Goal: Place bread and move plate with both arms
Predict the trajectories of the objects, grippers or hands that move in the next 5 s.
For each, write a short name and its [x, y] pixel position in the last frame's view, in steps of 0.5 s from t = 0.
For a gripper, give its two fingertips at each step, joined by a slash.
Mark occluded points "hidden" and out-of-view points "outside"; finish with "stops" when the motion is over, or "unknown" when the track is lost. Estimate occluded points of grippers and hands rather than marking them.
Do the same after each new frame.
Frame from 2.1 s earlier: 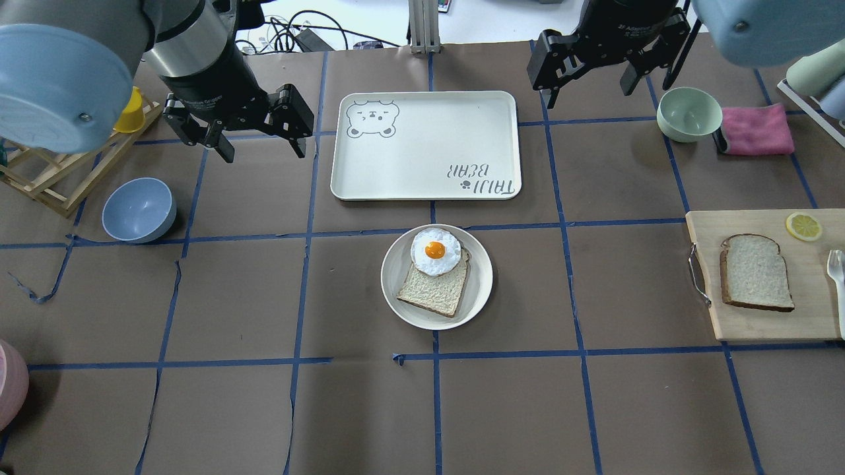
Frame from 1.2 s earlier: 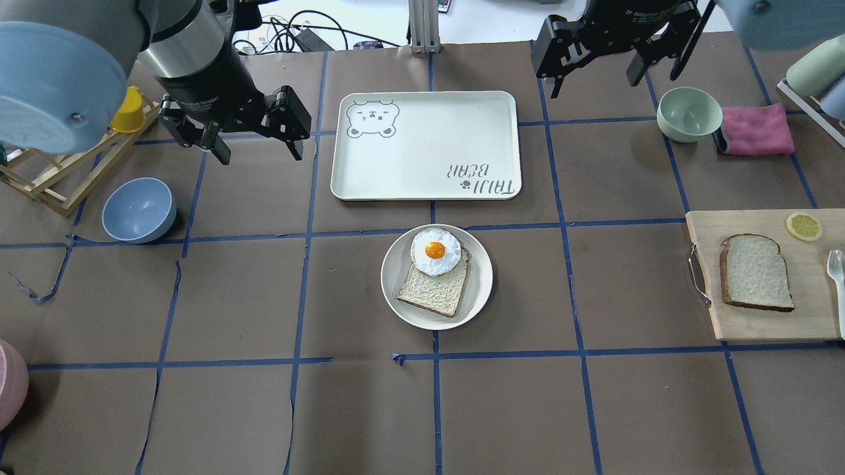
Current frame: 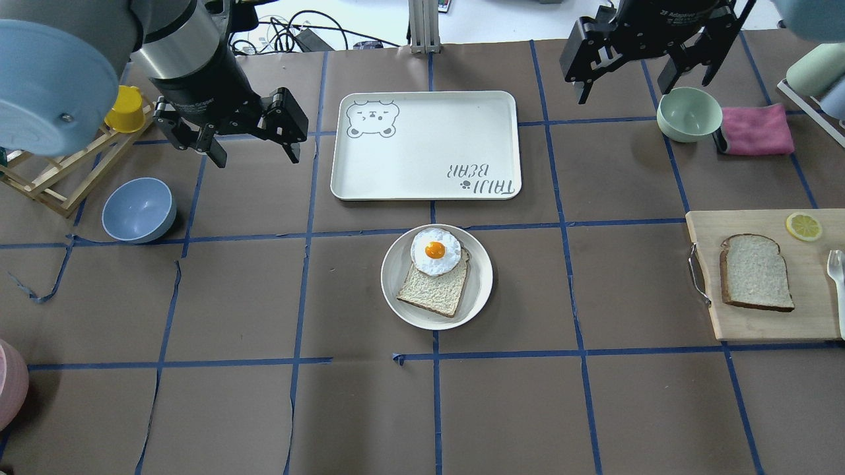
dark-crusted bread slice: [757, 272] [757, 272] [757, 272] [757, 272] [757, 272] [757, 272] [757, 272] [759, 273] [765, 276] [767, 278] [682, 271]
robot's right gripper: [583, 96]/[659, 88] [585, 99]/[662, 90] [655, 118]/[730, 113] [729, 198]/[795, 200] [722, 244]/[782, 247] [713, 253]/[770, 256] [714, 263]/[764, 266] [718, 269]/[761, 272] [735, 274]/[748, 275] [744, 273]/[750, 274] [738, 246]/[745, 247]

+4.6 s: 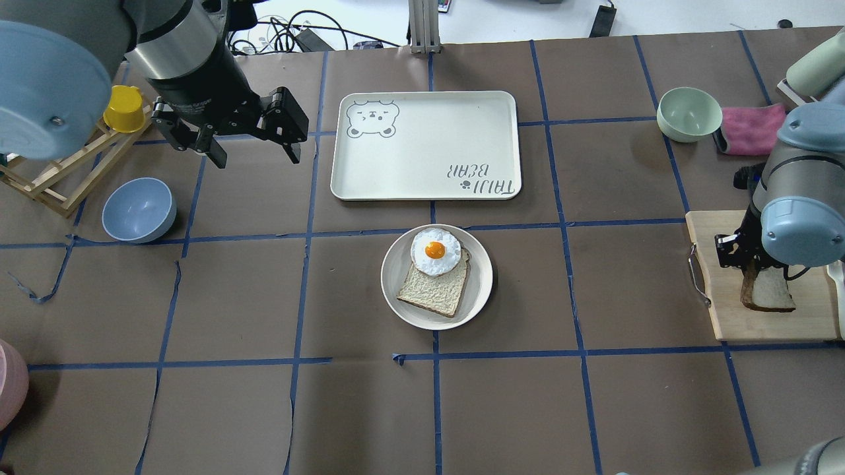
dark-crusted bread slice: [767, 278] [672, 270] [577, 262] [500, 258] [480, 267] [460, 276] [455, 279] [454, 281] [453, 282] [442, 278] [429, 272]
robot's right gripper: [745, 273]/[751, 273] [733, 241]/[739, 241] [602, 218]/[608, 218] [488, 248]/[493, 249] [461, 262]/[465, 264] [457, 265]/[461, 266] [456, 267]/[461, 268] [452, 268]/[456, 270] [447, 266]/[459, 271] [428, 248]/[469, 266] [417, 196]/[466, 217]

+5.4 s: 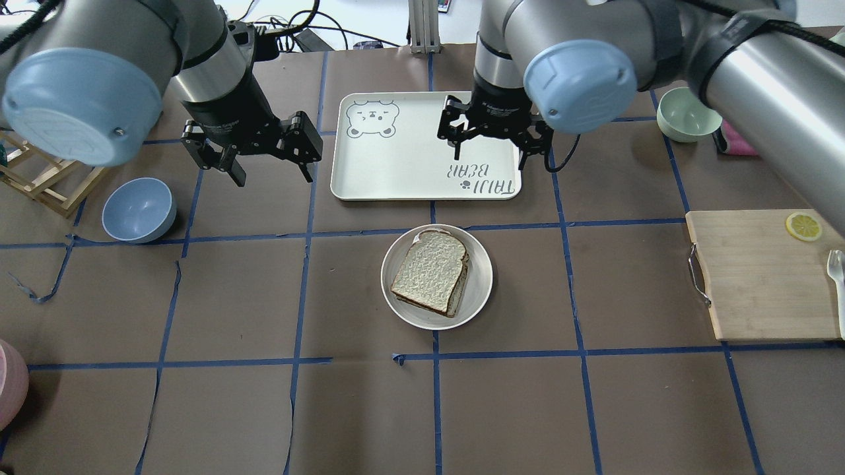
dark-crusted bread slice: [429, 272] [429, 272] [429, 272] [429, 272] [429, 272] [429, 272] [427, 271] [422, 267] [421, 236] [418, 169] [416, 140]
round white plate: [437, 276] [437, 276] [437, 276] [437, 276] [437, 276] [437, 276] [435, 276] [431, 273] [426, 243] [423, 175] [422, 144]
pale bread slice: [434, 281] [434, 281] [434, 281] [434, 281] [434, 281] [434, 281] [432, 281] [427, 277] [422, 247] [419, 179] [418, 148]
robot's left gripper: [248, 182]/[310, 177] [295, 225]/[348, 222] [336, 260]/[384, 253] [352, 270]/[396, 265] [361, 273]/[389, 270] [367, 279]/[387, 276] [373, 281]/[385, 280] [378, 278]/[380, 278] [373, 249]/[376, 249] [371, 187]/[373, 187] [371, 154]/[373, 154]
robot's right gripper: [459, 156]/[517, 166] [544, 131]/[611, 125] [579, 132]/[651, 122] [584, 129]/[657, 118] [584, 123]/[656, 112] stops

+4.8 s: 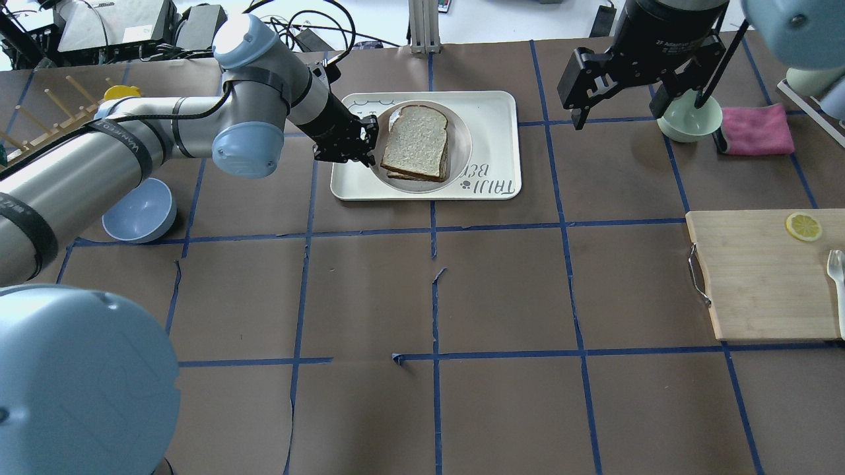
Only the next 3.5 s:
robot's left gripper: [370, 163]/[372, 162] [374, 153]/[375, 152] [375, 157]/[377, 156] [365, 154]/[380, 146] [335, 146]/[380, 124] [296, 171]/[352, 148] [233, 212]/[299, 202] [204, 175]/[273, 173]

